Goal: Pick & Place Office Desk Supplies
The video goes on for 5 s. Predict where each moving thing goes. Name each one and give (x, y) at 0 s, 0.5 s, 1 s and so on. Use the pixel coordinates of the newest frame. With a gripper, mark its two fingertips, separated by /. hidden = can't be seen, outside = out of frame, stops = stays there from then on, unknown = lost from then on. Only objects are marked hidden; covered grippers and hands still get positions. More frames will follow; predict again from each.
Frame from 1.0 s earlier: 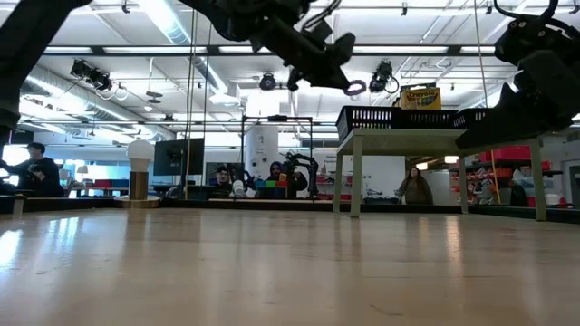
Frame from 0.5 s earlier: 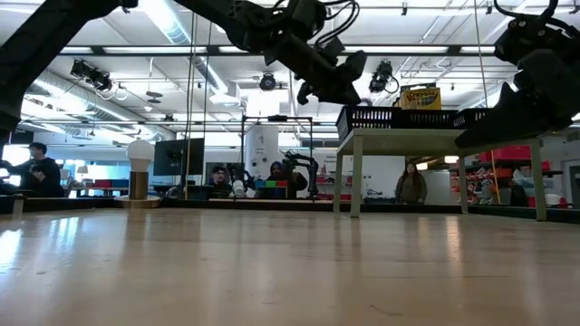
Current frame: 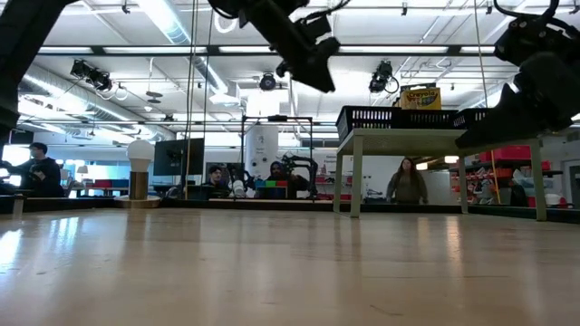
robot's left gripper: (327, 88)/(334, 88) (340, 82)/(340, 82) (328, 89)/(329, 89) (263, 78)/(263, 78) (212, 72)/(212, 72) (171, 55)/(170, 55) (158, 57)/(157, 56) (163, 83)/(163, 83) (163, 94)/(163, 93) stops
robot's right gripper: (458, 143)/(458, 144) (441, 160)/(441, 160) (419, 158)/(419, 158) (448, 132)/(448, 132) (455, 112)/(455, 112) (466, 80)/(466, 80) (460, 79)/(460, 79) (450, 92)/(450, 92) stops

